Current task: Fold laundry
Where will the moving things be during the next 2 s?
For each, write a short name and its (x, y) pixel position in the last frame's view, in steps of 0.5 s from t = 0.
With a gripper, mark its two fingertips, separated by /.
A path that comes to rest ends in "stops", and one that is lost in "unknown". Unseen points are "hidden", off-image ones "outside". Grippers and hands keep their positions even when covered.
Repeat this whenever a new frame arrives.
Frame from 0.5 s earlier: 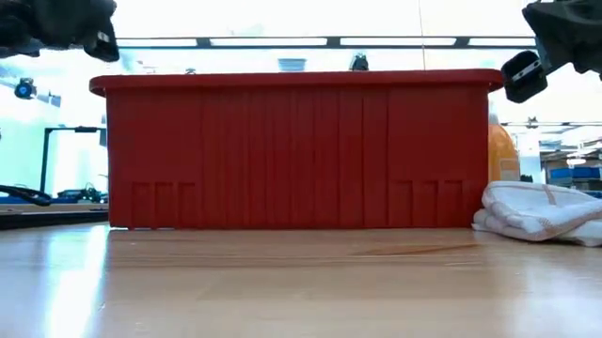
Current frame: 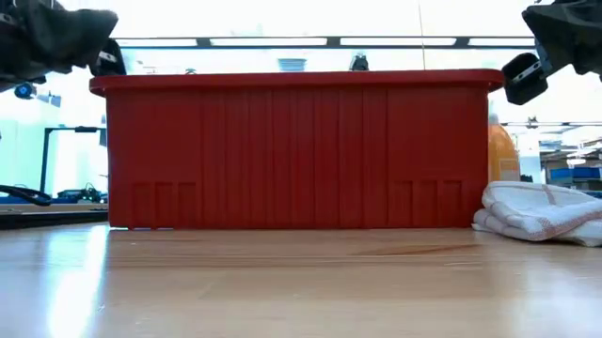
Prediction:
left gripper: (115, 18)/(122, 76) (119, 17)/(123, 69) (125, 26)/(127, 74) (132, 38)/(131, 79) (133, 39)/(132, 80)

